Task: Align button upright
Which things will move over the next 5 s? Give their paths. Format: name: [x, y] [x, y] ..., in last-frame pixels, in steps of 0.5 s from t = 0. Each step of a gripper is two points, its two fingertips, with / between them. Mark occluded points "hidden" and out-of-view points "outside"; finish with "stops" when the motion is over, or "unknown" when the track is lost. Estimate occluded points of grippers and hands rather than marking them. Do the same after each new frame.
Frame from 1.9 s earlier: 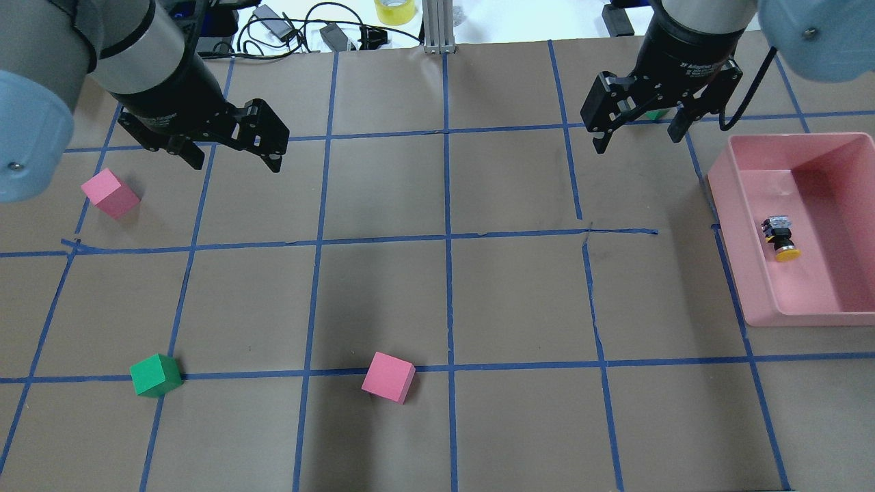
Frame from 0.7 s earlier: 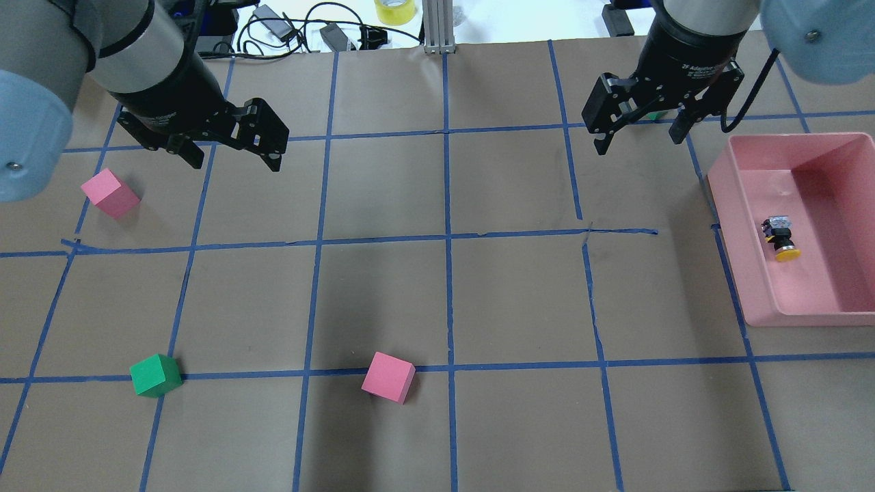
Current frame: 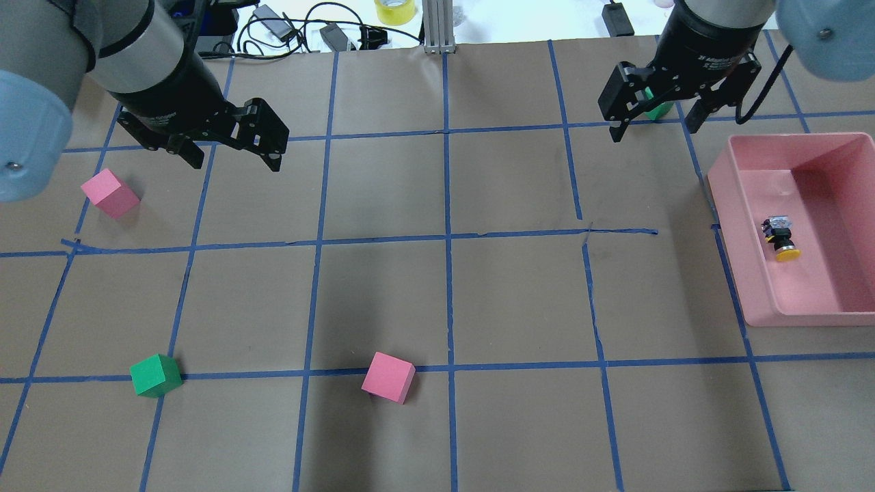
black push button with yellow cap: [781, 238] [781, 238] [781, 238] [781, 238] [781, 238] [779, 239] [778, 239] [778, 239] [779, 238] [810, 216] [834, 173]
robot's right gripper: [616, 137]/[685, 130] [720, 118]/[789, 123] [783, 132]/[848, 140] [769, 167]/[828, 176] [753, 209]/[809, 215] [765, 220]/[822, 226] [773, 222]/[829, 229] [761, 226]/[815, 234] [765, 230]/[800, 235] [802, 207]/[825, 210] [832, 157]/[858, 160]

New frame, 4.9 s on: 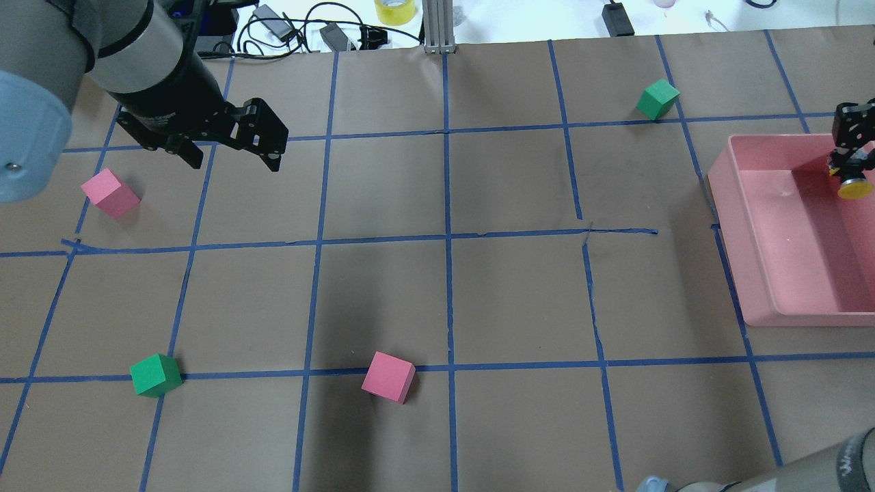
black push button with yellow cap: [850, 175] [731, 162] [612, 149] [506, 164] [449, 178] [437, 184] stops
robot's left gripper: [207, 166]/[278, 167] [207, 167]/[278, 169] [207, 168]/[278, 169] [207, 168]/[278, 169] [209, 164]/[279, 165] [217, 150]/[285, 151] [229, 131]/[296, 133] [266, 155]/[327, 160] [293, 199]/[349, 201] [304, 207]/[358, 210] [335, 214]/[386, 216]
robot's right gripper: [839, 163]/[865, 166] [719, 134]/[743, 134] [575, 137]/[596, 136] [473, 164]/[492, 161] [433, 172]/[451, 170] [425, 177]/[443, 176] [419, 174]/[449, 171] [430, 164]/[479, 159] [540, 135]/[594, 124] [584, 136]/[641, 121] [583, 136]/[640, 122]

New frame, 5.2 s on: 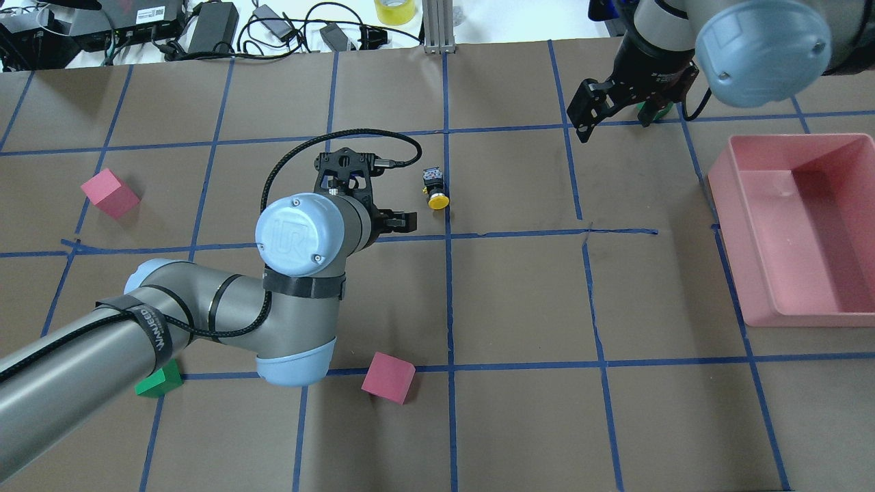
black push button with yellow cap: [436, 189] [436, 189] [436, 189] hidden hidden hidden hidden hidden hidden [444, 218] [450, 219]
robot's left gripper: [351, 217]/[401, 218] [380, 220]/[422, 218] [406, 212]/[453, 210] [420, 204]/[465, 202] [415, 198]/[457, 196] [418, 195]/[454, 193] [426, 194]/[446, 193] [427, 183]/[448, 182] [429, 182]/[451, 183] [436, 224]/[458, 221] [443, 225]/[463, 214]
robot's right gripper: [583, 137]/[640, 123] [584, 135]/[641, 121] [596, 145]/[656, 129] [599, 144]/[662, 131] [603, 141]/[669, 130] [600, 140]/[667, 130] [600, 138]/[668, 130] [603, 138]/[671, 131] [600, 153]/[667, 146] [597, 162]/[663, 155] [596, 160]/[662, 155]

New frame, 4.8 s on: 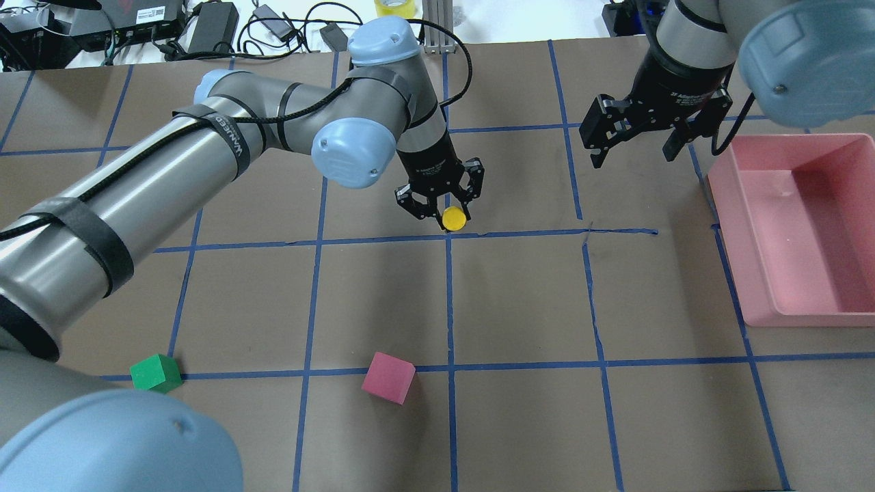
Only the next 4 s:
robot's left gripper: [445, 225]/[466, 217] [441, 226]/[460, 214] [434, 234]/[464, 213] [398, 217]/[443, 192] [320, 190]/[379, 185] [237, 149]/[302, 158] [219, 126]/[286, 140] [222, 140]/[290, 150] [213, 170]/[285, 167]

